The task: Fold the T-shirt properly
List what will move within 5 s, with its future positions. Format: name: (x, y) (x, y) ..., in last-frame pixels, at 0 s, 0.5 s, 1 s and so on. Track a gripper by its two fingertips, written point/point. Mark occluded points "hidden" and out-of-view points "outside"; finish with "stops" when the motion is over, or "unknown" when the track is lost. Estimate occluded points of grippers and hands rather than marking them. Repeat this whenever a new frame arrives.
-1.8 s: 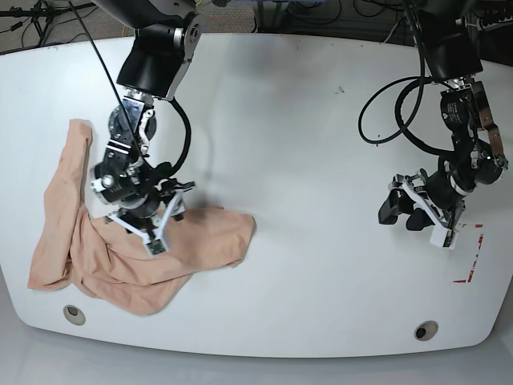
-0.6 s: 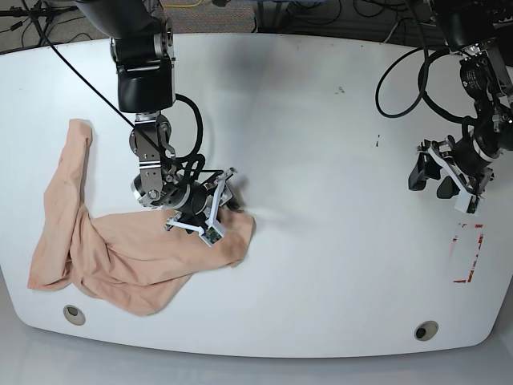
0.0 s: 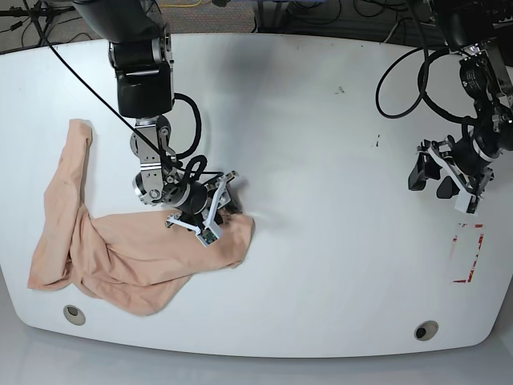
peach T-shirt: (130, 241) (144, 234) (210, 213) (240, 201) stops
robot's left gripper: (438, 202)/(413, 195) (439, 202)/(415, 195) (503, 205)/(479, 204) outside/(507, 205) outside/(503, 206) (511, 209)/(487, 207) (501, 213)/(476, 210) (493, 213)/(469, 209) (493, 212)/(468, 208) (501, 211)/(477, 208) (499, 203)/(474, 200)
robot's right gripper: (234, 214)/(221, 222) (247, 213)/(247, 213) (325, 181)/(325, 181) (366, 161)/(364, 163) (360, 189)/(334, 211) (268, 194)/(240, 205) (187, 225)/(160, 227) (124, 252)/(103, 244) (122, 243)/(104, 232) (151, 246)/(133, 236) (162, 251)/(144, 241)

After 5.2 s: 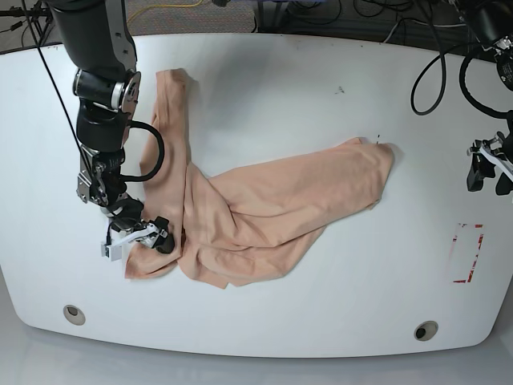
peach T-shirt: (244, 201) (242, 201) (229, 202) (232, 199) (234, 199) (235, 199) (245, 202) (246, 212) (262, 263) (283, 331) (292, 348)
robot's left gripper: (497, 200)/(473, 197) (483, 198)/(458, 195) (422, 187)/(394, 184) (378, 190)/(352, 187) (377, 199)/(354, 202) (358, 193)/(355, 193) (379, 214)/(377, 214) (438, 239)/(436, 239) (469, 293)/(468, 293) outside outside
robot's right gripper: (167, 253)/(149, 243) (155, 243)/(154, 243) (141, 247)/(140, 247) (156, 242)/(155, 242) (154, 239)/(153, 239) (154, 239)/(153, 239) (153, 246)/(152, 246) (136, 255)/(134, 255) (101, 317)/(99, 317) outside outside

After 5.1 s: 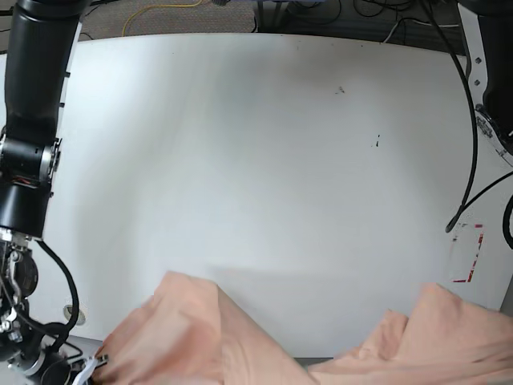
peach T-shirt: (293, 349) (305, 267) (313, 198) (304, 175) (300, 168) (302, 164) (305, 162) stops
robot's left gripper: outside (507, 292)/(506, 292) (476, 217)/(474, 217) (464, 160)/(462, 160) (461, 136)/(459, 136) (474, 133)/(451, 127) (473, 206)/(449, 201) (442, 222)/(420, 221) (420, 209)/(399, 207) (404, 209)/(383, 206) (388, 199)/(376, 196)
robot's right gripper: outside (119, 302)/(118, 303) (149, 189)/(148, 189) (162, 140)/(161, 140) (164, 137)/(162, 138) (164, 142)/(163, 143) (164, 144)/(163, 144) (164, 151)/(162, 152) (163, 154)/(162, 155) (163, 157)/(161, 158) (163, 162)/(162, 163)

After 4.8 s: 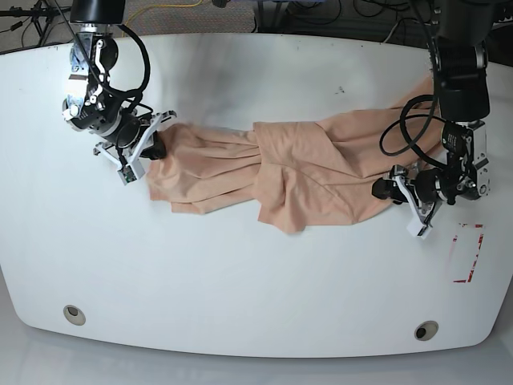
peach T-shirt: (307, 163) (309, 161) (314, 160) (329, 164) (319, 223) (310, 283) (303, 320) (301, 270) (299, 219) (295, 191) (292, 168)
robot's left gripper: (388, 202)/(375, 198) (383, 196)/(382, 196) (409, 205)/(408, 205) (436, 228)/(435, 228) (453, 292)/(452, 292) outside outside outside (499, 269)/(498, 268) (489, 185)/(488, 185) (484, 155)/(483, 155)
robot's right gripper: (163, 159)/(162, 160) (161, 162)/(159, 163) (161, 172)/(159, 173) (156, 178)/(154, 179) (125, 240)/(124, 240) (101, 322)/(100, 323) outside (78, 360)/(76, 360) (108, 245)/(107, 245) (138, 162)/(137, 163) (147, 131)/(145, 132)

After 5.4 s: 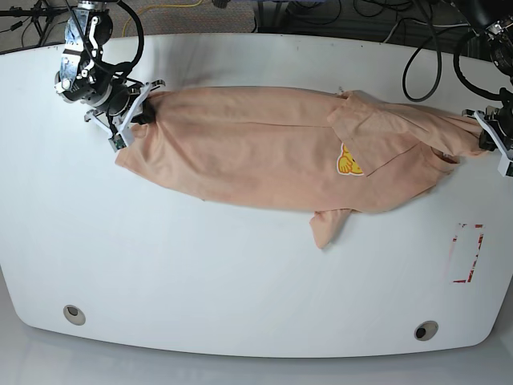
robot's left gripper: (484, 154)/(483, 154) (484, 154)/(484, 154) (481, 139)/(480, 139) (480, 137)/(479, 136) (479, 133)/(479, 133) (491, 139)/(466, 130) (507, 169)/(483, 168) (476, 170)/(454, 171) (460, 176)/(441, 179) (445, 182)/(425, 183) (439, 183)/(420, 185)

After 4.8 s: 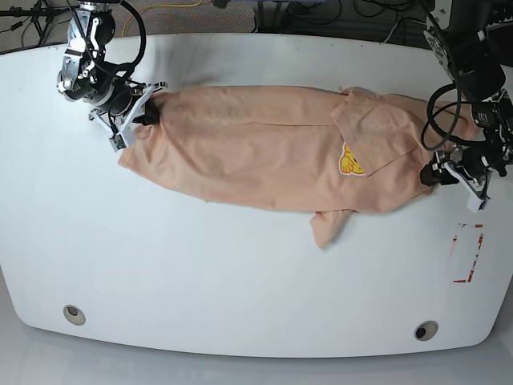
peach T-shirt: (291, 148) (290, 149) (294, 152) (313, 166) (313, 191) (300, 251) (299, 267) (298, 283) (295, 275) (287, 186) (285, 152)
robot's left gripper: (444, 183)/(425, 185) (416, 184)/(413, 184) (421, 185)/(419, 185) (448, 221)/(446, 220) (464, 263)/(461, 262) (499, 344)/(496, 344) outside outside (486, 311)/(484, 310) (469, 189)/(466, 188) (466, 127)/(464, 127)
robot's right gripper: (155, 123)/(154, 123) (158, 126)/(157, 126) (158, 127)/(157, 127) (147, 158)/(145, 159) (119, 217)/(118, 217) (92, 308)/(90, 308) outside outside (74, 278)/(72, 278) (103, 173)/(101, 173) (118, 118)/(117, 118)

